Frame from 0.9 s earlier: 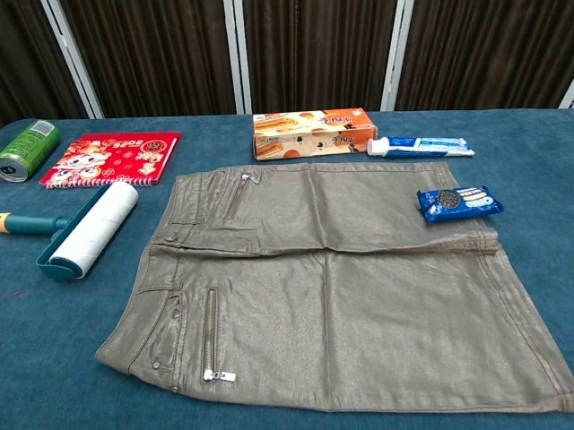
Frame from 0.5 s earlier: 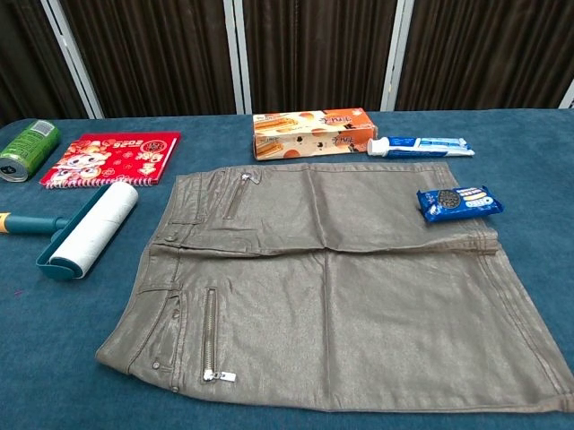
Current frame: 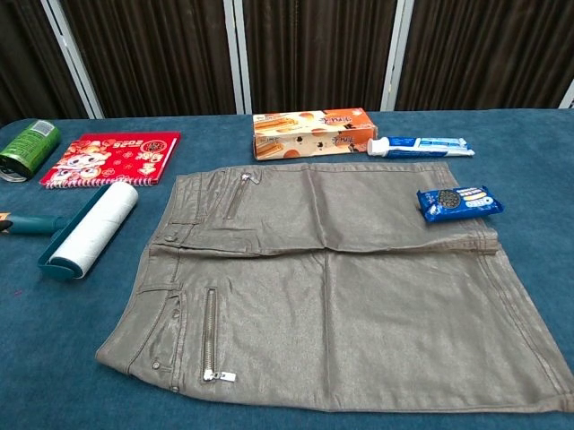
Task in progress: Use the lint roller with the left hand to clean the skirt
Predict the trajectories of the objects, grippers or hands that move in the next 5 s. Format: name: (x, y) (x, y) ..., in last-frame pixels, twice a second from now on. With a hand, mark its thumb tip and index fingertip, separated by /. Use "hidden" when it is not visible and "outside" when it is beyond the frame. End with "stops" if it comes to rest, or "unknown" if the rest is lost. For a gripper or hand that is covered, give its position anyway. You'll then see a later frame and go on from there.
teal lint roller: (79, 228) (82, 228) (87, 228) (92, 222) (104, 200) (162, 188) (215, 204) (277, 220) (353, 249) (355, 255) (260, 219)
five-fingered robot hand: (13, 224)/(16, 173) (52, 237)/(71, 204) (59, 236)/(75, 213) (66, 225)/(79, 211) (75, 202)/(88, 188) (129, 180)/(144, 168) (183, 188)/(197, 178) (245, 203)/(259, 191) (317, 229)/(333, 215) (316, 236)/(333, 221) (225, 200)/(242, 189)

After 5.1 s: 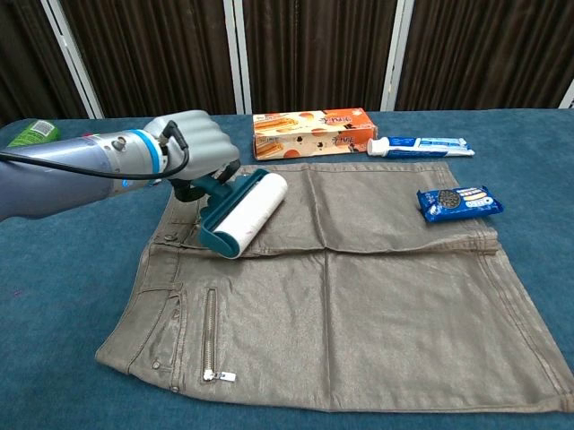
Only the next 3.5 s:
teal lint roller: (238, 210) (227, 207) (303, 241) (325, 257) (262, 229) (177, 202) (124, 191) (105, 220)
five-fingered robot hand: (203, 192)/(220, 181) (193, 190)/(210, 179) (265, 222)/(283, 211) (284, 236)/(303, 226) (226, 214)/(245, 203) (142, 193)/(160, 182) (89, 188)/(106, 176) (56, 236)/(103, 193)

